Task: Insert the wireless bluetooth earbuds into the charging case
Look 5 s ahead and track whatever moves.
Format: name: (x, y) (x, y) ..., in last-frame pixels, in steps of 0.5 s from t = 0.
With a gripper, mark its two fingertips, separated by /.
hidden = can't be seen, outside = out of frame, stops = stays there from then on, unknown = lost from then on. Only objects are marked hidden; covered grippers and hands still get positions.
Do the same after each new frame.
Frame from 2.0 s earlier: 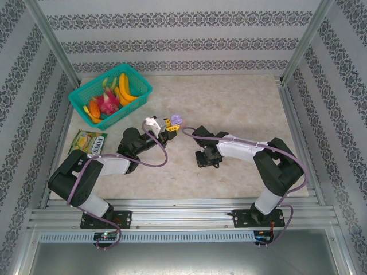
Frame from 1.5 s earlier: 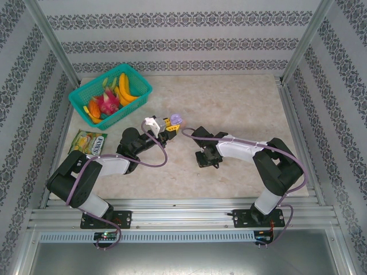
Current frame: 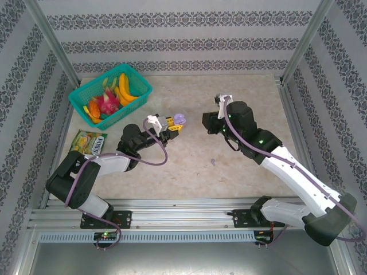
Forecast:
purple charging case: (179, 119) (181, 112) (183, 108) (183, 107) (183, 107) (183, 107) (183, 107) (184, 107) (184, 108) stops
robot's left gripper: (180, 121)/(182, 125) (183, 113)/(186, 117) (185, 109)/(187, 112) (185, 108)/(187, 112) (185, 109)/(187, 112) (185, 109)/(187, 113) (185, 109)/(187, 113) (185, 109)/(187, 113) (185, 110)/(187, 113) (183, 111)/(185, 115) (183, 112)/(185, 116)
robot's right gripper: (204, 115)/(207, 115) (192, 100)/(194, 99) (184, 103)/(186, 101) (181, 105)/(183, 104) (183, 105)/(185, 104) (183, 106)/(185, 105) (184, 108)/(185, 107) (189, 109)/(195, 106) (210, 110)/(219, 109) (212, 154)/(223, 157) (209, 160)/(218, 162)

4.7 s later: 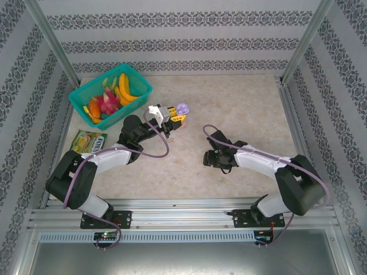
robot's right gripper: (208, 161)/(219, 163) (208, 158)/(216, 160) (209, 159)/(215, 160) (209, 159)/(216, 161) (210, 160)/(216, 161) (210, 160)/(216, 161) (211, 161)/(216, 161) (211, 161)/(214, 162) (213, 150)/(215, 151) (219, 125)/(222, 126) (214, 92)/(216, 92)

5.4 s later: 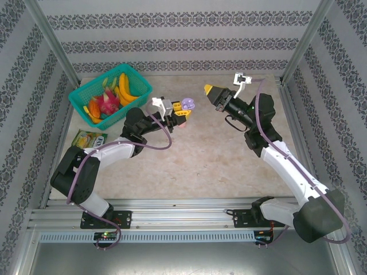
purple charging case: (188, 104) (190, 101) (190, 100) (190, 100) (190, 100) (191, 101) (191, 101) (193, 113) (195, 120) (197, 123) (200, 119)
purple earbud: (185, 107) (187, 103) (187, 103) (187, 103) (188, 103) (189, 104) (189, 103) (191, 115) (193, 121) hidden hidden
purple earbud: hidden hidden hidden hidden hidden hidden (194, 102) (197, 115) (198, 121) hidden hidden
robot's left gripper: (189, 107)/(191, 111) (191, 103)/(193, 107) (192, 102)/(193, 106) (192, 102)/(194, 106) (192, 103)/(194, 106) (193, 104)/(194, 108) (193, 103)/(194, 107) (194, 116)/(195, 120) (195, 123)/(196, 126) (197, 123)/(198, 126) (203, 116)/(204, 118)
robot's right gripper: (206, 87)/(208, 87) (199, 89)/(200, 89) (195, 94)/(196, 94) (194, 97)/(195, 96) (194, 98)/(195, 97) (193, 101)/(196, 100) (200, 98)/(206, 98) (201, 91)/(205, 93) (190, 109)/(194, 110) (194, 116)/(197, 116) (219, 117)/(223, 119)

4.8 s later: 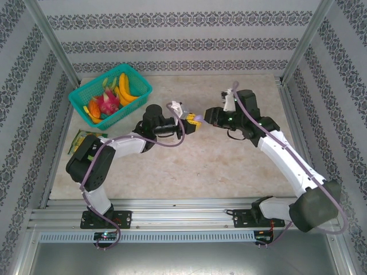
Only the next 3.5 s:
purple charging case: (198, 119) (204, 118) (202, 124) (201, 128) stops
robot's left gripper: (199, 120)/(201, 123) (205, 120)/(207, 121) (201, 129)/(204, 128) (198, 130)/(207, 126) (183, 122)/(200, 121) (133, 119)/(154, 125) (111, 127)/(131, 129) (108, 128)/(128, 129)
robot's right gripper: (204, 116)/(208, 117) (223, 126)/(227, 129) (222, 129)/(228, 132) (222, 128)/(229, 132) (225, 125)/(242, 134) (245, 128)/(266, 132) (242, 124)/(262, 126) (239, 125)/(259, 125)

